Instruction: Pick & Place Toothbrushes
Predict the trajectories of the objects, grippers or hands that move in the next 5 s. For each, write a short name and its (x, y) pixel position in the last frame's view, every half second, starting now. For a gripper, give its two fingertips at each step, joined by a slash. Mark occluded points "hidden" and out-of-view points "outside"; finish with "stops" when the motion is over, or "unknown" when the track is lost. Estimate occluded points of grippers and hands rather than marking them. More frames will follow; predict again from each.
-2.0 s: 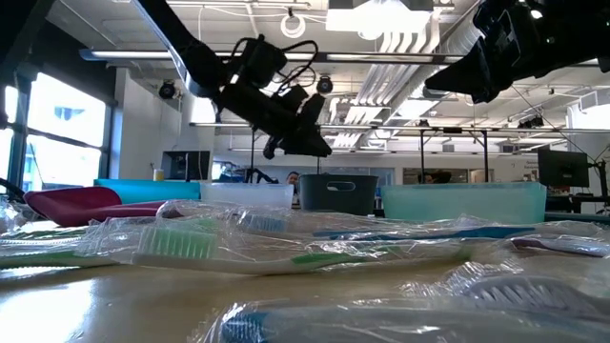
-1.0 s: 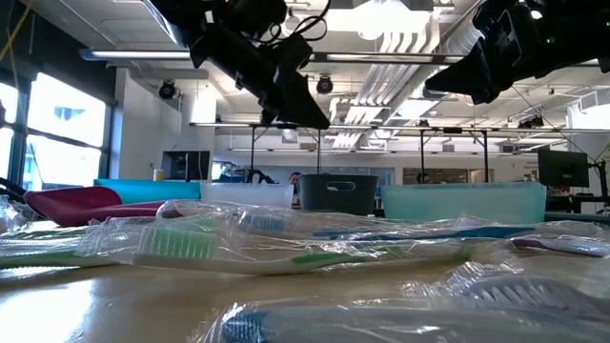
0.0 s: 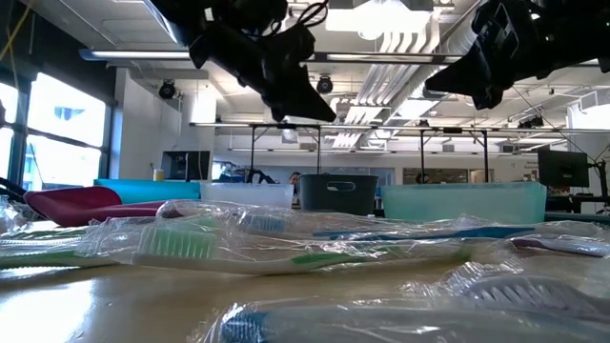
robot's left gripper: (332, 120)/(332, 120) (284, 123)/(284, 123) (229, 89)/(229, 89) (193, 76)/(193, 76) (193, 77)/(193, 77) (192, 80)/(192, 79) (192, 80)/(192, 80) (192, 81)/(192, 80) (192, 80)/(192, 80) (192, 80)/(192, 80) (187, 94)/(187, 94)
robot's right gripper: (425, 84)/(425, 85) (424, 85)/(424, 85) (423, 81)/(423, 81) (422, 79)/(422, 79) (422, 77)/(422, 77) (422, 77)/(422, 78) (419, 66)/(419, 66) (437, 100)/(437, 100) (483, 135)/(483, 135) (500, 172)/(502, 175) (515, 214)/(513, 213)

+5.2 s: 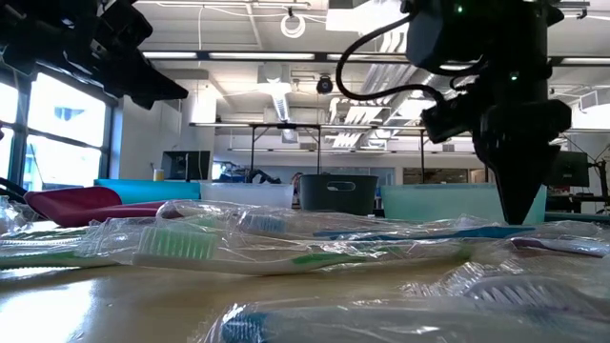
wrapped orange and white toothbrush: (530, 234) (530, 234) (530, 234) (524, 223) (494, 164) (457, 111) (442, 103) (443, 121) (449, 156) (454, 189) hidden
robot's right gripper: (513, 223)/(512, 220) (509, 246)/(508, 240) (509, 244)/(509, 242) (517, 234)/(516, 234) (487, 172)/(487, 173) (436, 96)/(436, 96) (431, 93)/(432, 93) (435, 112)/(436, 111) (440, 158)/(441, 158) (446, 189)/(447, 188) (448, 194)/(448, 193)

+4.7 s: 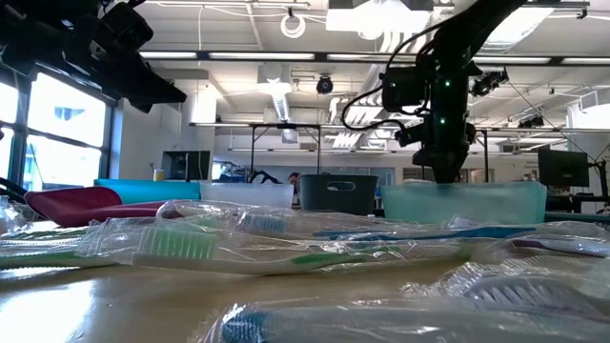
robot's left gripper: (185, 98)/(185, 98) (184, 99)/(184, 99) (184, 99)/(184, 99) (184, 99)/(184, 99) (184, 99)/(184, 99) (184, 99)/(184, 99) (184, 99)/(184, 99) (186, 96)/(186, 96) (186, 96)/(185, 96) (186, 96)/(186, 96) (204, 88)/(204, 87)
robot's right gripper: (447, 192)/(448, 192) (448, 198)/(449, 198) (447, 201)/(450, 198) (450, 194)/(452, 192) (443, 179)/(443, 179) (426, 155)/(427, 155) (419, 141)/(419, 142) (396, 115)/(397, 116) (393, 111)/(393, 111) (379, 103)/(379, 103) (414, 74)/(414, 74)

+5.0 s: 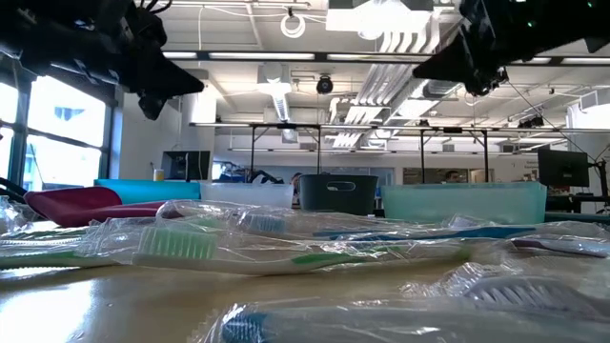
robot's left gripper: (204, 88)/(204, 87) (228, 93)/(228, 93) (221, 112)/(221, 112) (232, 126)/(232, 126) (231, 136)/(233, 134) (227, 159)/(243, 146) (232, 187)/(251, 177) (226, 212)/(245, 205) (230, 219)/(249, 213) stops
robot's right gripper: (414, 74)/(414, 74) (427, 77)/(426, 77) (426, 73)/(426, 73) (426, 75)/(426, 75) (426, 77)/(426, 77) stops

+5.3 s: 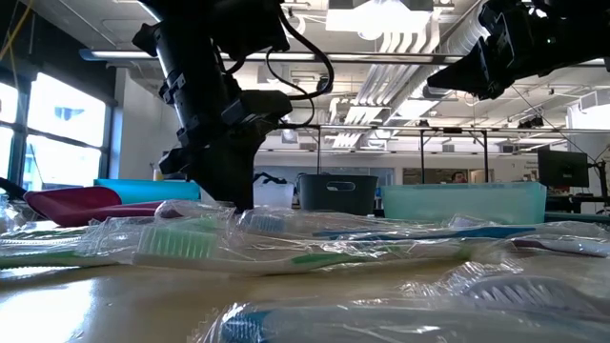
wrapped purple and white toothbrush: (228, 215) (224, 216) (213, 189) (223, 120) (221, 83) (230, 76) (225, 102) (242, 111) (247, 143) (250, 169) (252, 183)
robot's left gripper: (236, 217)/(244, 215) (239, 216)/(239, 216) (231, 184)/(231, 184) (240, 116)/(240, 116) (235, 76)/(235, 76) (239, 69)/(239, 69) (231, 97)/(231, 97) (247, 107)/(247, 107) (248, 145)/(248, 145) (252, 162)/(252, 162) (252, 180)/(252, 180)

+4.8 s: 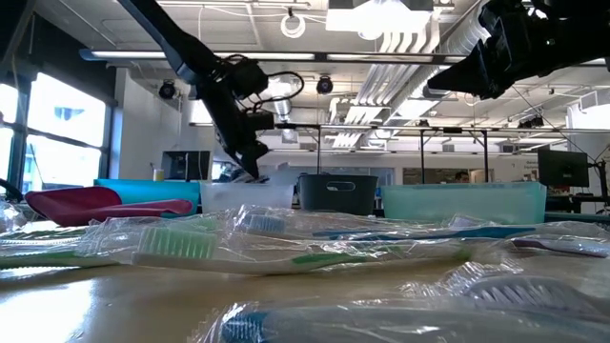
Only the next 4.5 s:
robot's left gripper: (254, 175)/(254, 175) (252, 180)/(252, 180) (249, 178)/(253, 182) (251, 178)/(255, 182) (251, 179)/(256, 183) (247, 169)/(251, 172) (264, 127)/(267, 128) (257, 76)/(256, 73) (224, 68)/(218, 65) (195, 76)/(187, 74)
robot's right gripper: (428, 84)/(428, 84) (428, 84)/(428, 84) (428, 84)/(428, 84) (428, 84)/(428, 84) (428, 84)/(428, 84) (428, 84)/(428, 84) (428, 84)/(428, 84) (428, 84)/(428, 84) (431, 96)/(431, 96) (431, 95)/(431, 95)

